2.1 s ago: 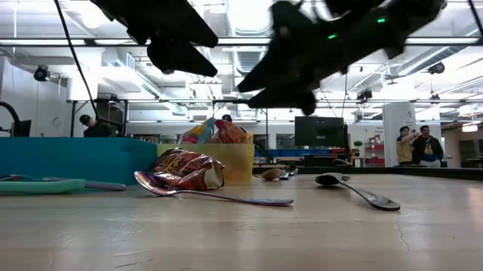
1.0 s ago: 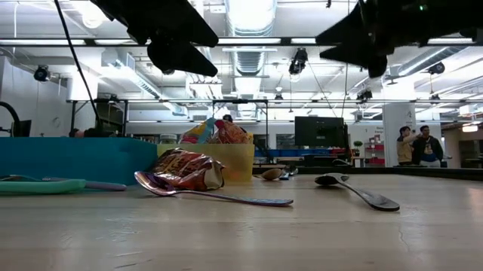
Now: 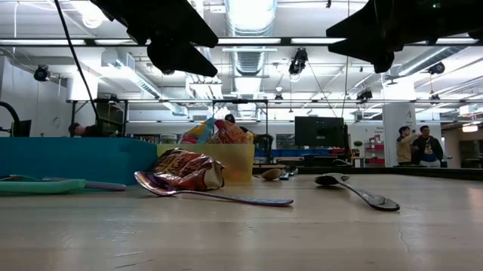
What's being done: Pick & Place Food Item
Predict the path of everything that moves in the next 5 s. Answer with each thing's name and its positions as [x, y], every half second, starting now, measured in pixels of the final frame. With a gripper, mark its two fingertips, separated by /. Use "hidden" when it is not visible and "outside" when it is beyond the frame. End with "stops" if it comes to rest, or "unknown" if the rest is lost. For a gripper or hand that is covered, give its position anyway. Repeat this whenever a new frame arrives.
robot's left gripper: [216, 72]/[215, 44] [216, 72]/[215, 44] [213, 76]/[220, 38] [197, 81]/[212, 39] [203, 80]/[229, 40] [202, 94]/[239, 57] [207, 111]/[246, 77] [195, 117]/[239, 89] [176, 130]/[228, 120] [174, 146]/[217, 138] [167, 169]/[209, 158]

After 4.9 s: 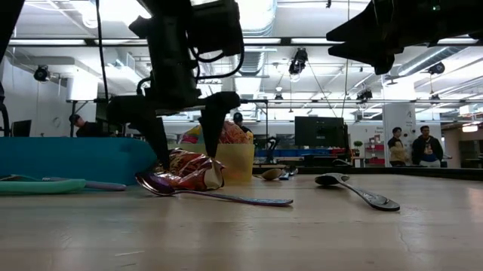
red foil snack bag: [187, 170] [187, 171] [191, 170] [198, 165] [213, 149] [225, 113] [198, 79] [172, 77] [165, 101] [159, 124] hidden
robot's left gripper: [168, 167]/[210, 156] [167, 171]/[199, 164] [179, 169]/[191, 166] [187, 166]/[188, 165] [206, 145]/[207, 145] [224, 103]/[225, 103] [205, 68]/[205, 68] [173, 65]/[174, 65] [152, 93]/[153, 93] [161, 120]/[161, 120] [157, 135]/[163, 135]

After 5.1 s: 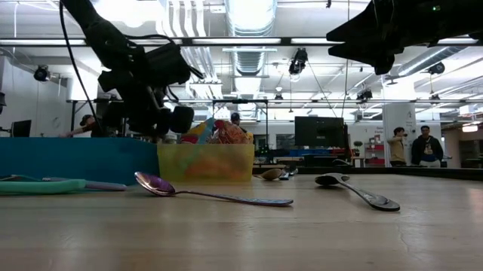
robot's left gripper: [157, 135]/[164, 136] [151, 133]/[168, 134] [152, 113]/[169, 112] [167, 96]/[181, 92] [175, 85]/[184, 75] [161, 64]/[164, 48] [118, 96]/[114, 83] [51, 121]/[41, 101] [25, 144]/[4, 139] [32, 162]/[2, 167] [59, 165]/[35, 171]

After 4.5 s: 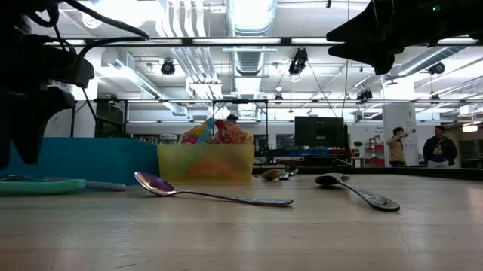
lavender-handled spoon: [60, 183] [60, 183] [60, 183] [59, 183] [59, 182] [60, 171] [65, 136] [74, 103] [80, 99] hidden hidden
robot's left gripper: [33, 162]/[3, 166] [59, 167]/[34, 173] [50, 183]/[26, 190] [41, 187]/[34, 189] [38, 188]/[37, 188] [43, 180]/[43, 180] [62, 139]/[62, 139] [73, 99]/[72, 99] [73, 112]/[73, 112] [70, 146]/[70, 146] [73, 159]/[73, 159]

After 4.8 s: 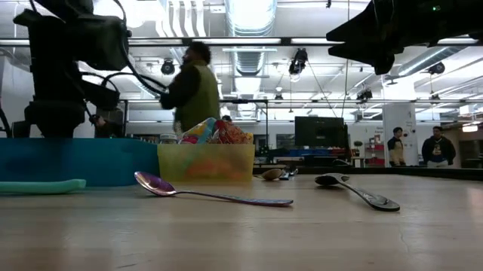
robot's left gripper: [66, 158]/[66, 158] [67, 164]/[67, 164] [66, 168]/[66, 169] [67, 167]/[68, 170] [78, 139]/[79, 139] [76, 92]/[76, 81] outside outside outside outside outside

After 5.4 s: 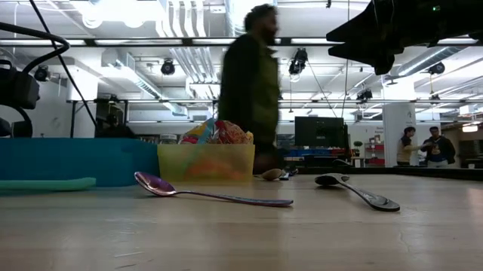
mint-handled spoon: [41, 184] [41, 184] [44, 164] [50, 105] [67, 102] [82, 105] [86, 125] [82, 144] hidden hidden hidden
robot's left gripper: outside outside outside [1, 109]/[1, 109] [45, 99]/[45, 99] [77, 106]/[77, 106] [76, 127]/[76, 128] [75, 148]/[75, 148] [67, 168]/[67, 168] [67, 166]/[69, 171] [75, 141]/[79, 147]

